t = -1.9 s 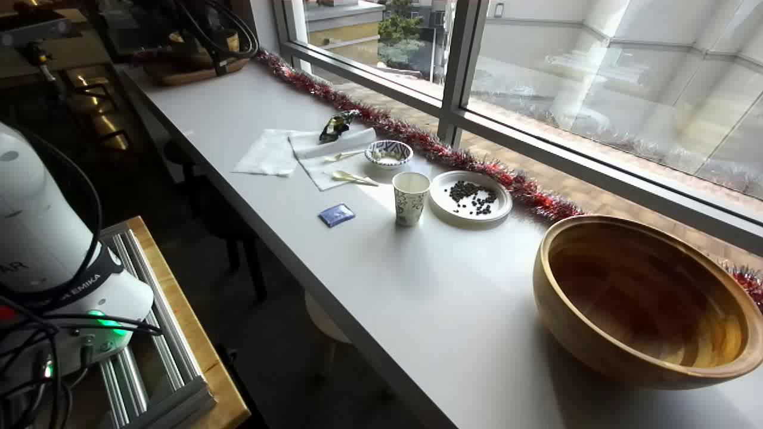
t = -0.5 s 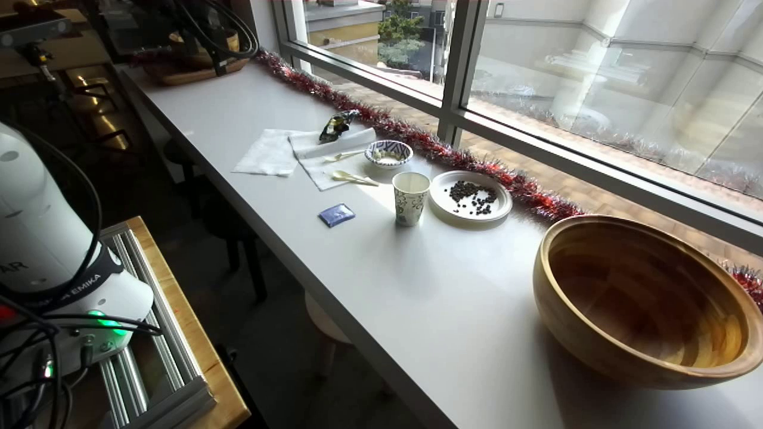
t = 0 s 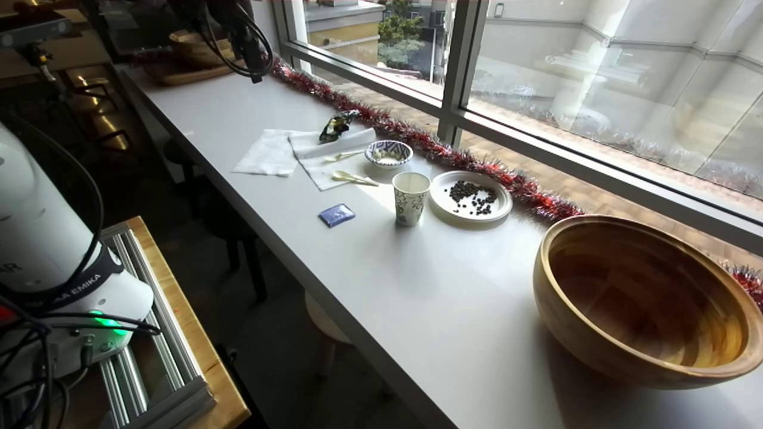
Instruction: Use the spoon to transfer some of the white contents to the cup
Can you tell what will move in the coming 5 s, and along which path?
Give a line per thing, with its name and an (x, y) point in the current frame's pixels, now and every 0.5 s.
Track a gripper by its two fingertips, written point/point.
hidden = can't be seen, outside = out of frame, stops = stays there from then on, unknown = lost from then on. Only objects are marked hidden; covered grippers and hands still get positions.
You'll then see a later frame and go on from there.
cream plastic spoon: (354, 179) (354, 179) (354, 179) (354, 179) (354, 179) (354, 179) (354, 179) (354, 179) (356, 175) (362, 165) (368, 155)
gripper: (257, 80)/(242, 59) (302, 117)/(301, 94) (315, 141)/(323, 120) (328, 154)/(339, 134) (340, 168)/(352, 149) (338, 168)/(351, 149) (342, 172)/(355, 154) (349, 181)/(358, 168) (354, 180)/(359, 172) (355, 178)/(357, 176) (360, 165)/(362, 162)

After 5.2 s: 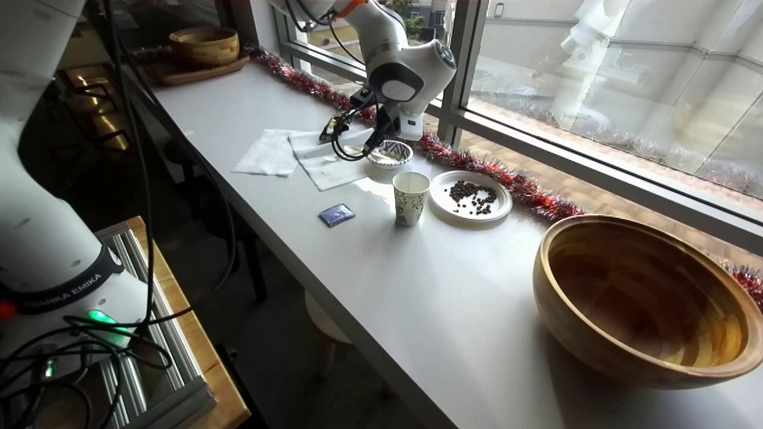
cream plastic spoon: (371, 151) (393, 144) (399, 152) (399, 156) (396, 156) (393, 155) (391, 156) (390, 158) (393, 158) (394, 156) (396, 150)
gripper: (365, 154)/(367, 151) (395, 142)/(397, 140) (401, 153)/(403, 150) (401, 158)/(403, 155) (399, 157)/(401, 154) (396, 156)/(398, 153) (394, 157)/(396, 154) (391, 160)/(393, 157) (393, 159)/(395, 157) (393, 155)/(396, 153) (397, 151)/(399, 149)

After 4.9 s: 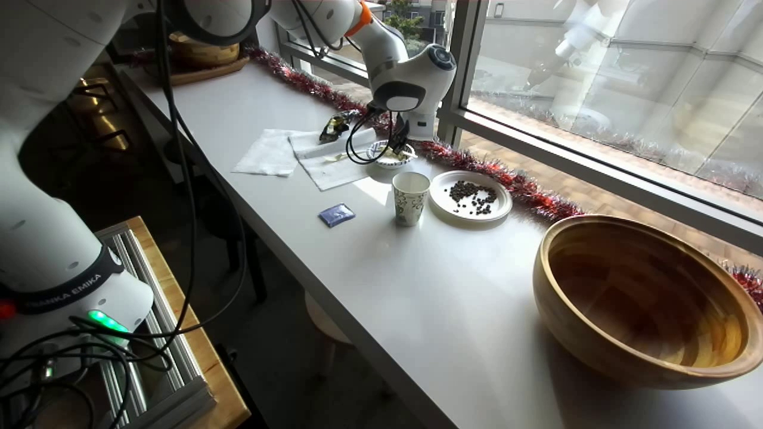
cream plastic spoon: (396, 153) (394, 135) (398, 139) (405, 153) (413, 163) (422, 172) (421, 180) (426, 184) (431, 176) (410, 143) (378, 120)
white food pieces: (385, 149) (381, 132) (384, 134) (392, 147) (400, 158) (407, 168) (406, 178) (412, 185) hidden hidden hidden
gripper: (396, 152)/(398, 150) (394, 138)/(397, 135) (399, 139)/(402, 136) (404, 153)/(408, 151) (415, 165)/(420, 163) (423, 173)/(428, 171) (419, 181)/(424, 180) (426, 186)/(430, 183) (431, 177)/(435, 175) (419, 147)/(423, 145) (376, 116)/(379, 113)

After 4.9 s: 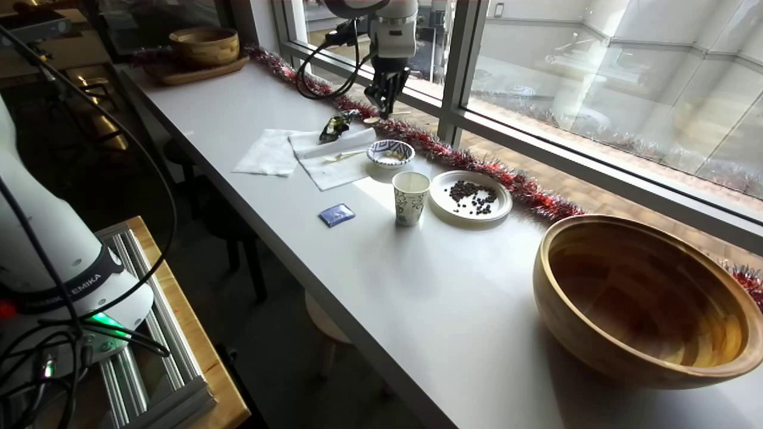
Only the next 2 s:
cream plastic spoon: (384, 117) (363, 129) (359, 153) (357, 171) (356, 176)
gripper: (385, 118)/(389, 115) (358, 127)/(361, 124) (359, 154)/(362, 152) (355, 170)/(358, 168) (355, 174)/(362, 170)

